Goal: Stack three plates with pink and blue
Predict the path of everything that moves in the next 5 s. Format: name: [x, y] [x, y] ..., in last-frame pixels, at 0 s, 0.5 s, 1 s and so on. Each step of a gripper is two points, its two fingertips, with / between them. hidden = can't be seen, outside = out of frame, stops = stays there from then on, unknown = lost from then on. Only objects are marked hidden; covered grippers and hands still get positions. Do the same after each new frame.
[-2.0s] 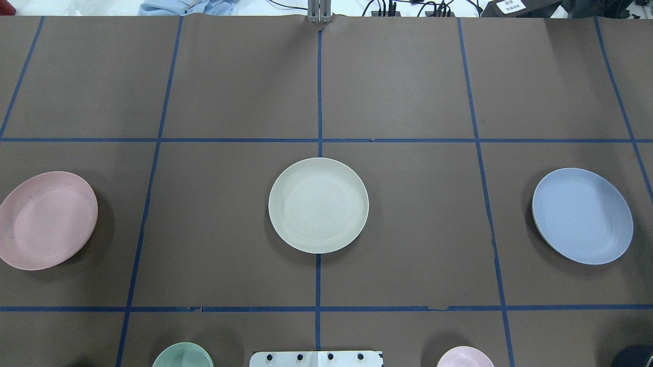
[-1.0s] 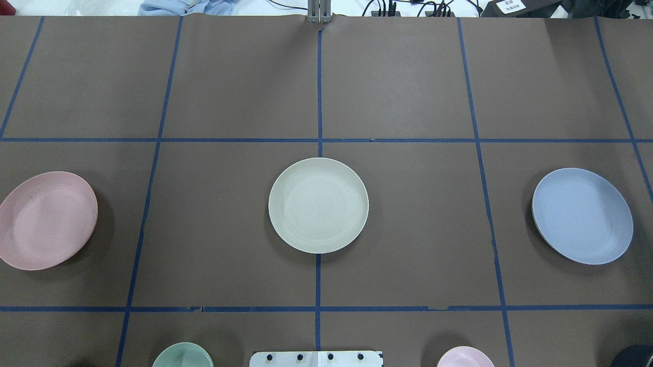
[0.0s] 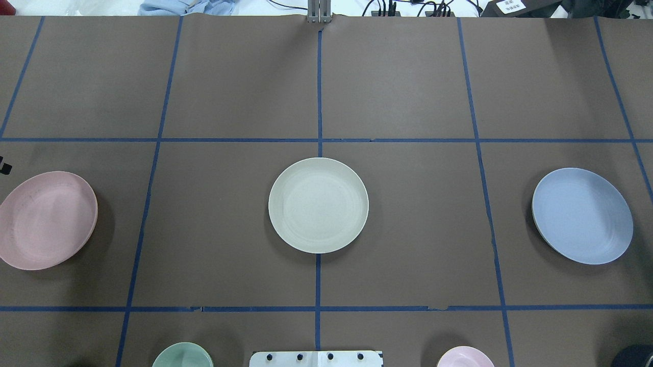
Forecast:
pink plate: [46, 220] [46, 220] [46, 220] [46, 220] [47, 221] [62, 219] [100, 191] [181, 144] [252, 153] [314, 178] [336, 189]
robot's left gripper: outside/[13, 166] outside/[25, 194] [2, 201]/[25, 207] [11, 207]/[19, 209] [14, 208]/[17, 209] [23, 210]/[25, 210] [56, 187]/[57, 187] [135, 153]/[137, 152] [228, 170]/[229, 169] [268, 196]/[269, 195] [288, 206]/[289, 205]

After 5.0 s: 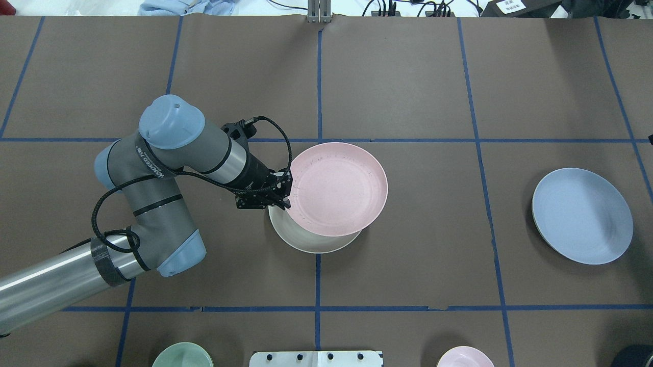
pink plate: [336, 189] [331, 202] [329, 205] [326, 202] [321, 202] stops
light blue plate: [583, 216] [583, 216] [583, 216] [583, 216] [583, 216] [583, 216] [583, 216] [583, 216] [583, 216] [583, 216] [574, 200]
robot's left gripper: [288, 206]/[289, 205] [286, 214]/[287, 214] [281, 219]/[283, 219] [280, 215]/[281, 214] [275, 215]/[280, 213] [263, 215]/[291, 204] [245, 204]/[280, 191] [216, 180]/[252, 171] [209, 175]/[245, 167] stops
robot's right gripper: outside outside outside outside outside outside [625, 151]/outside [599, 173]/[636, 172] [605, 189]/[639, 188] [611, 196]/[635, 196] [619, 200]/[624, 200]

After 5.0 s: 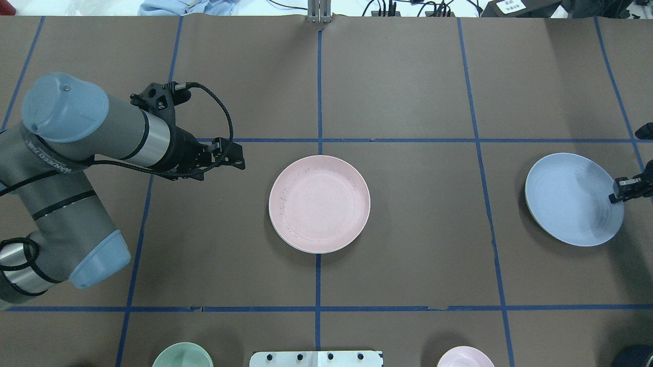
light blue plate: [574, 200] [558, 195] [498, 156] [425, 133] [362, 145] [338, 162] [315, 180] [311, 194] [314, 201] [316, 202] [319, 203]
robot's left gripper: [206, 175]/[243, 165] [206, 175]/[243, 166] [197, 174]/[234, 166] [150, 152]/[187, 150] [117, 143]/[154, 145] stops
robot's right gripper: [619, 200]/[624, 200] [611, 195]/[613, 195] [570, 151]/[571, 151] [466, 136]/[468, 136] [383, 161]/[384, 162] [355, 188]/[357, 188] [355, 190]/[357, 191] [360, 199]/[362, 200] [360, 204]/[362, 205] [364, 204]/[365, 204] [356, 197]/[378, 206]

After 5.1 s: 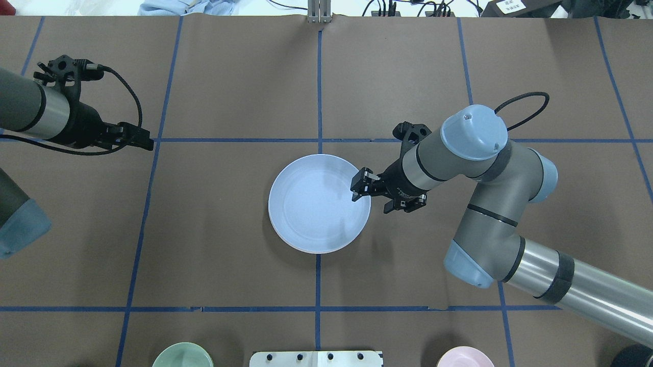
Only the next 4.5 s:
robot's left gripper: [116, 144]/[153, 145] [108, 137]/[145, 141] [48, 109]/[83, 119] outside outside outside outside outside stops
robot's right gripper: [357, 190]/[385, 202] [393, 156]/[428, 172] [487, 134]/[523, 144] [598, 133]/[636, 133] outside outside outside outside stops

